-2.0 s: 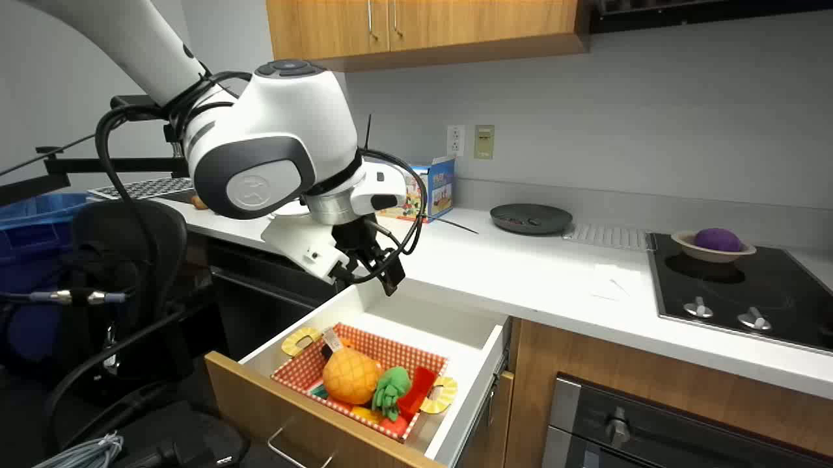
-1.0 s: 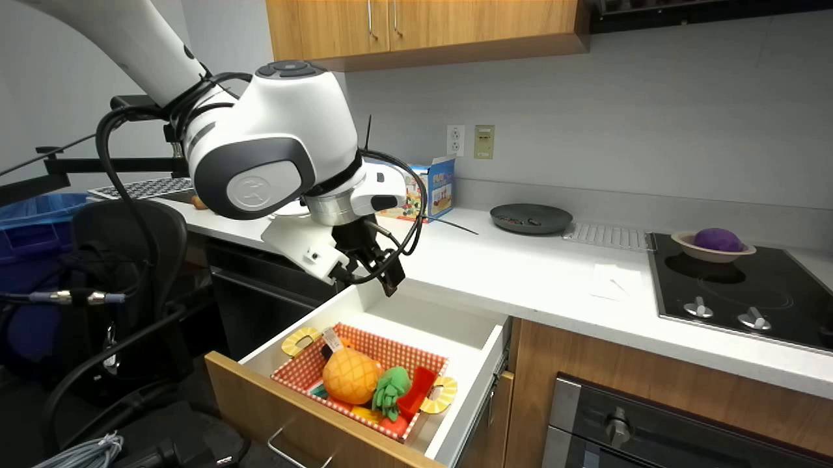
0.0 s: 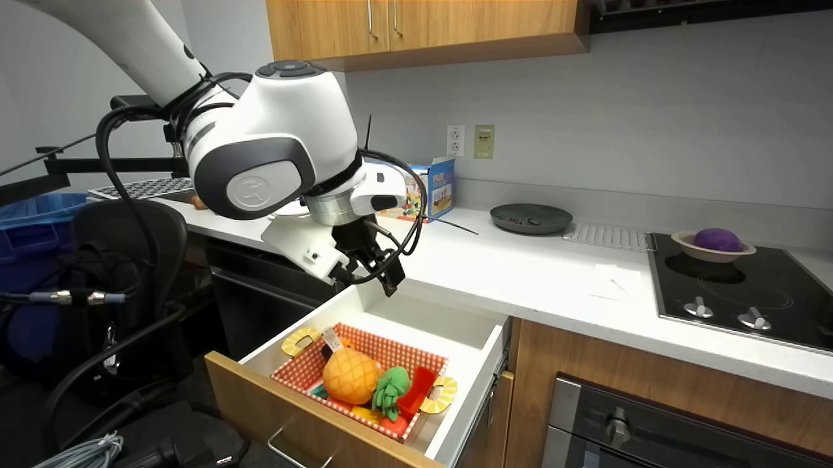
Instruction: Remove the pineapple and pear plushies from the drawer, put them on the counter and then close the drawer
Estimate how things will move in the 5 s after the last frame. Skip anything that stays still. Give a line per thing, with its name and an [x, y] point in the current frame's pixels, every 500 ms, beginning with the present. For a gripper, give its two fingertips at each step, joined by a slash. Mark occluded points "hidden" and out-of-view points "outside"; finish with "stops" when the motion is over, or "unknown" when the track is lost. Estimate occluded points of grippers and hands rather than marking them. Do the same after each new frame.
pineapple plushie: [364, 381] [364, 381] [364, 381] [365, 381] [368, 381] [371, 379] [371, 339] [414, 266] [442, 258] [452, 259] [453, 255]
gripper: [390, 291]/[354, 269] [389, 309]/[353, 287] [383, 349]/[348, 323] [364, 390]/[333, 358] [354, 393]/[325, 362] [362, 389]/[345, 376] [358, 339]/[349, 335] [404, 269]/[396, 268] [435, 261]/[428, 261] [448, 264]/[426, 262] [451, 241]/[416, 240]

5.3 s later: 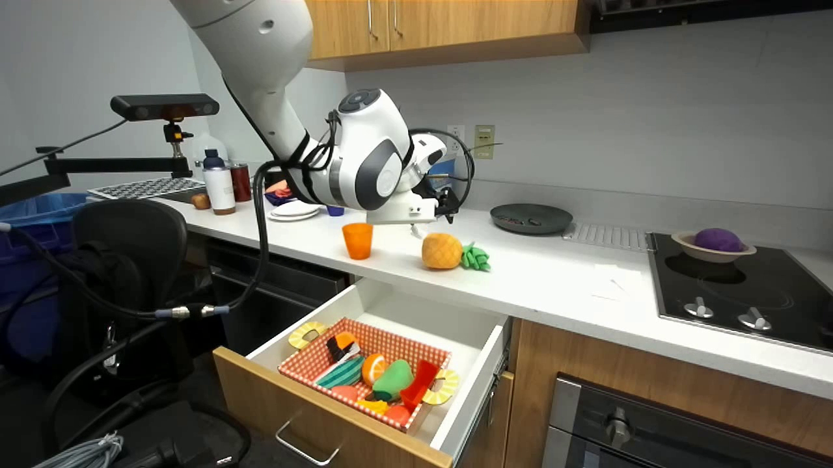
green pear plushie: [393, 380] [393, 380] [393, 380] [393, 380] [394, 380] [395, 383] [399, 388] [401, 386] [410, 383] [413, 379] [416, 376]
gripper: [449, 220]/[414, 222] [459, 221]/[420, 225] [435, 307]/[394, 302] [398, 375]/[361, 356] [381, 388]/[345, 366] [387, 385]/[349, 367] [419, 395]/[378, 380] [419, 397]/[382, 385] [414, 392]/[400, 387] [411, 386]/[411, 386] [408, 386]/[408, 386]

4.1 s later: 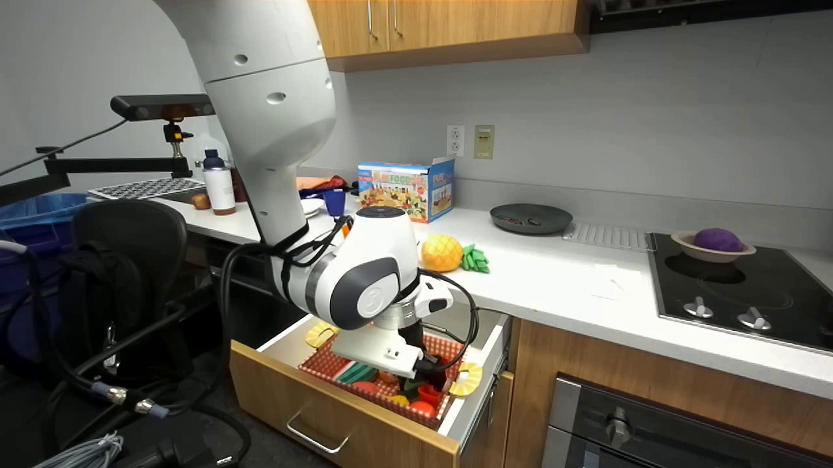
green pear plushie: [411, 382] [414, 379] [416, 375] [418, 373] [418, 373] [416, 373] [408, 371] [402, 366] [399, 336] [400, 310] [405, 294]
gripper: [414, 390]/[403, 387] [411, 386]/[411, 386] [406, 385]/[406, 385] [384, 365]/[377, 364] [405, 358]/[373, 356] [434, 371]/[391, 369] [424, 379]/[384, 377] [415, 377]/[399, 377] [405, 358]/[398, 358] [407, 306]/[400, 307] [414, 288]/[408, 289]

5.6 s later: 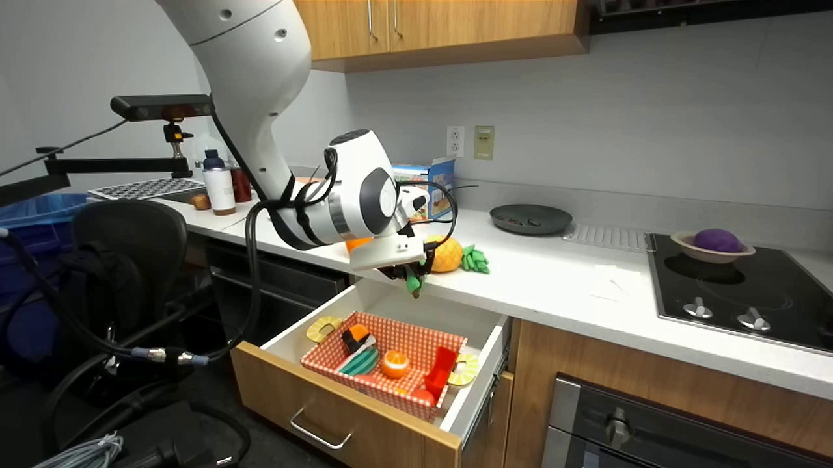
pineapple plushie: [453, 254] [455, 252] [463, 244] stops
green pear plushie: [411, 276] [415, 264] [428, 240] [437, 252] stops
gripper: [419, 283]/[413, 284] [423, 275]/[417, 277] [437, 239]/[431, 242] [449, 254]/[436, 262] [453, 244]/[423, 259] [435, 221]/[405, 237] [423, 183]/[393, 203] [412, 198]/[381, 218] [429, 244]/[391, 259] [410, 265]/[372, 272] [397, 288]/[359, 286]

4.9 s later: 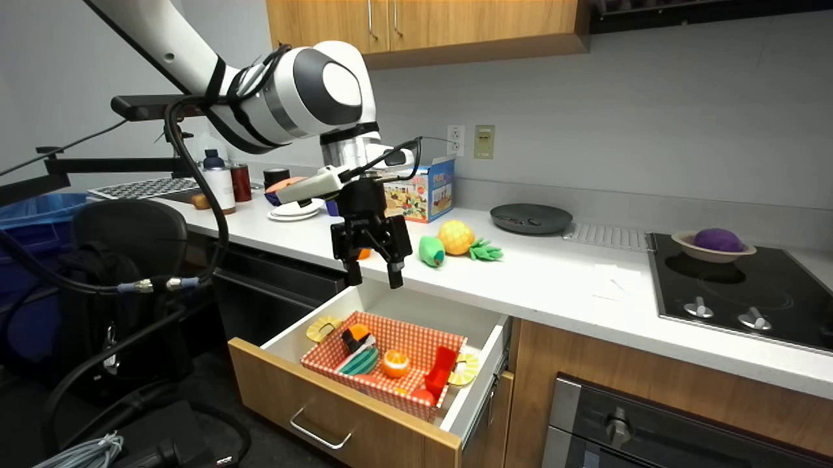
wood-fronted drawer: [374, 378] [374, 378] [374, 378] [374, 378] [374, 378] [374, 378] [374, 378] [377, 374] [388, 365] [403, 350] [417, 336]
gripper: [397, 285]/[360, 284] [376, 334]/[340, 324] [324, 401]/[294, 375] [285, 434]/[254, 393] [289, 443]/[256, 403] [296, 442]/[263, 403] [331, 429]/[294, 400] [350, 426]/[312, 401] [373, 398]/[335, 377] [394, 352]/[357, 339] [418, 326]/[383, 315]

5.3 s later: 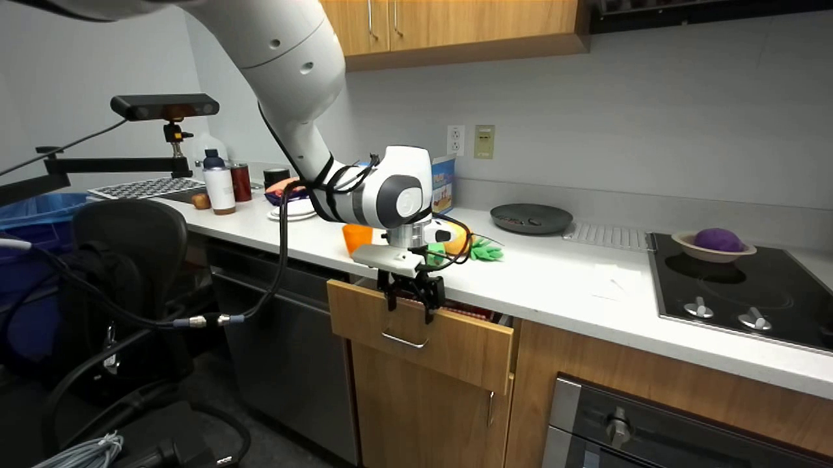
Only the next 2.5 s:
gripper: [427, 321]/[394, 310] [447, 310]/[415, 300] [442, 311]/[410, 300] [390, 325]/[358, 313] [351, 313]/[321, 303] [348, 312]/[317, 302]

